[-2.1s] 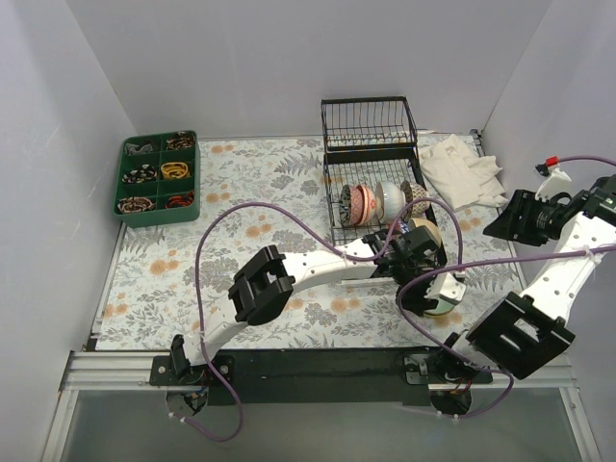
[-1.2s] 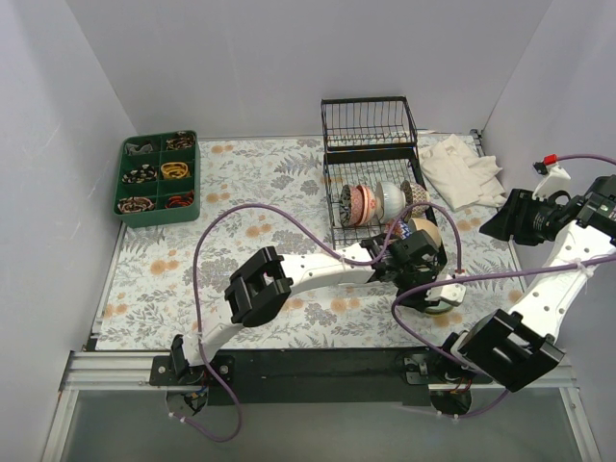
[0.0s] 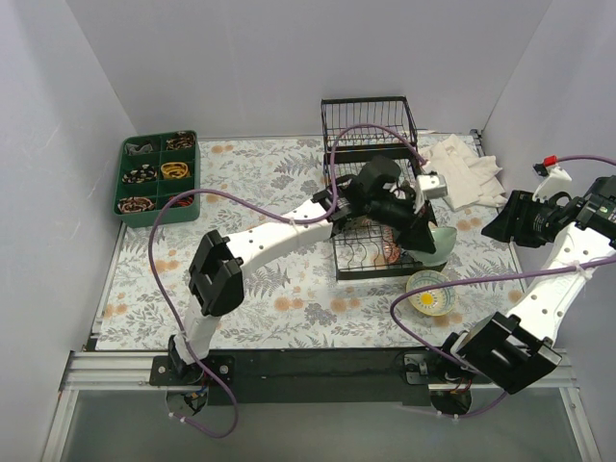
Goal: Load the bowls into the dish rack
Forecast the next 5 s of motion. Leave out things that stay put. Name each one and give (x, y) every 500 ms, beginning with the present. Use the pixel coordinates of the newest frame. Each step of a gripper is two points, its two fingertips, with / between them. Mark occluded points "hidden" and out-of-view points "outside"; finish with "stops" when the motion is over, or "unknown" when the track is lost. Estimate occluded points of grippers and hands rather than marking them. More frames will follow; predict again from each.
pale green floral bowl: (432, 245) (405, 222) (386, 201) (375, 218) (372, 235) (375, 244) (379, 246) (382, 244) (379, 244) stops
robot's left gripper: (436, 248)/(437, 252) (398, 196)/(400, 196) (385, 185)/(386, 182) (371, 207)/(373, 204) (373, 223)/(375, 220) (377, 231)/(379, 229) (385, 230)/(387, 227) (386, 228)/(388, 225) (378, 228)/(380, 226) (368, 233)/(384, 216) (337, 203)/(354, 178)
robot's right gripper: (484, 230)/(499, 233) (489, 236)/(504, 238) (490, 239)/(506, 242) (491, 243)/(507, 246) (492, 244)/(509, 247) (492, 247)/(509, 250) (494, 248)/(511, 251) (493, 250)/(510, 254) (493, 251)/(510, 255) (492, 251)/(509, 255) (486, 246)/(502, 249)

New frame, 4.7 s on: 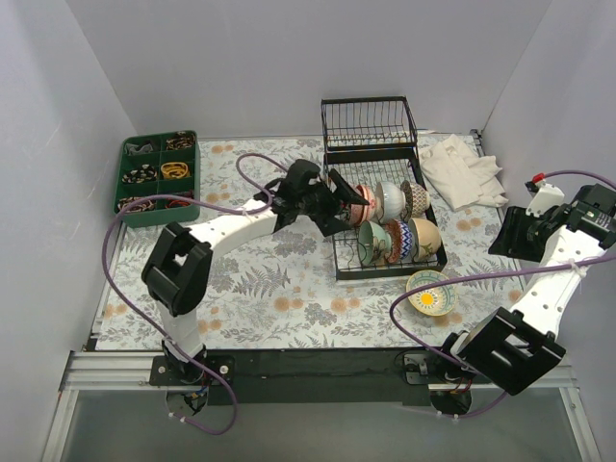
yellow patterned bowl: (430, 293) (430, 293) (430, 293) (430, 293) (432, 293) (427, 302) (411, 294) (354, 218) (346, 208) (353, 228) (346, 246)
robot's left gripper: (350, 226)/(368, 202) (350, 189)/(370, 189) (392, 239)/(392, 272) (413, 290)/(402, 314) (419, 303)/(413, 318) (425, 313)/(424, 316) (416, 335)/(414, 338) (346, 217)/(348, 220) (362, 218)/(363, 217) (352, 220)/(353, 219) (345, 232)/(346, 230)
robot's right gripper: (491, 250)/(507, 253) (489, 221)/(508, 222) (473, 178)/(501, 165) (455, 167)/(478, 149) (451, 163)/(472, 147) (447, 161)/(468, 146) (450, 156)/(471, 142) (451, 159)/(471, 154) (459, 184)/(482, 180) (460, 198)/(483, 195) (458, 206)/(481, 203)

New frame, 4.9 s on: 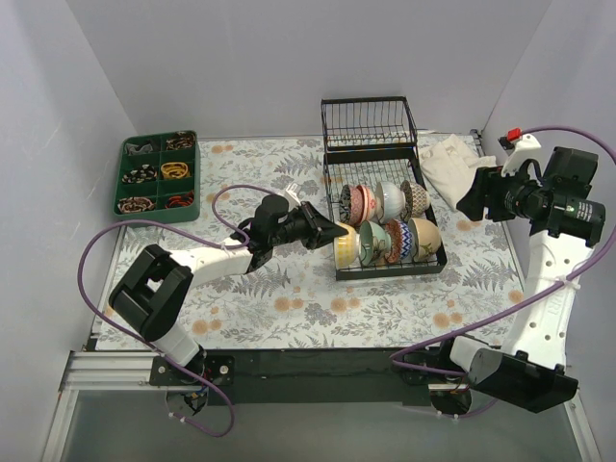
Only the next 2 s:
robot's left gripper: (345, 232)/(346, 231) (345, 235)/(346, 233) (339, 245)/(349, 230) (331, 239)/(345, 218) (258, 188)/(276, 177)
robot's right gripper: (459, 204)/(482, 200) (458, 209)/(481, 206) (456, 216)/(479, 213) (454, 219)/(477, 216) (458, 225)/(487, 223)

